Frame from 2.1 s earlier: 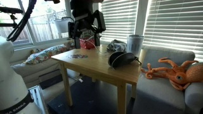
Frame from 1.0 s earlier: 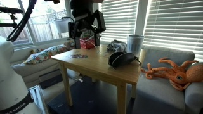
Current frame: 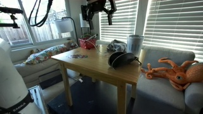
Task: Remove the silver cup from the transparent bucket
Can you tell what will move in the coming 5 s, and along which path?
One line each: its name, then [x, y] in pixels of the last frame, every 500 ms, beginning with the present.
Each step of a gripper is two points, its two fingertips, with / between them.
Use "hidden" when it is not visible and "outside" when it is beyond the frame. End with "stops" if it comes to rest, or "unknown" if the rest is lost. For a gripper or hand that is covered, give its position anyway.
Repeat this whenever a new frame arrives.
silver cup: [135, 45] [135, 45] [135, 45] [135, 45] [135, 45] [135, 45] [135, 45] [135, 45] [135, 45] [136, 42] [138, 39]
gripper: [110, 25]/[93, 30] [126, 20]/[111, 23] [130, 21]/[114, 24] [130, 21]/[114, 24] [129, 27]/[115, 29] [133, 31]/[123, 31] [134, 32]/[126, 32] [134, 35]/[128, 34] [133, 36]/[129, 36] [133, 38]/[130, 38] [133, 37]/[132, 37]

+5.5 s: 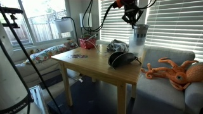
silver cup: [140, 35] [137, 18] [122, 18] [106, 20] [103, 23] [101, 30] [100, 36] [100, 40] [101, 41] stops
gripper: [135, 29]/[134, 29] [130, 13]/[130, 13] [111, 10]/[111, 10] [98, 16]/[97, 16] [98, 17]/[97, 17] [97, 26]/[96, 26] [96, 33]/[95, 33] [96, 36]/[95, 36] [97, 37]/[97, 38] [98, 38]/[97, 39] [100, 34]/[94, 36]

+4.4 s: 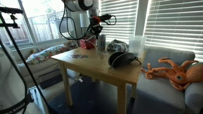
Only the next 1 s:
gripper: [98, 39]/[97, 39] [100, 36]/[95, 38] [99, 24]/[88, 27]

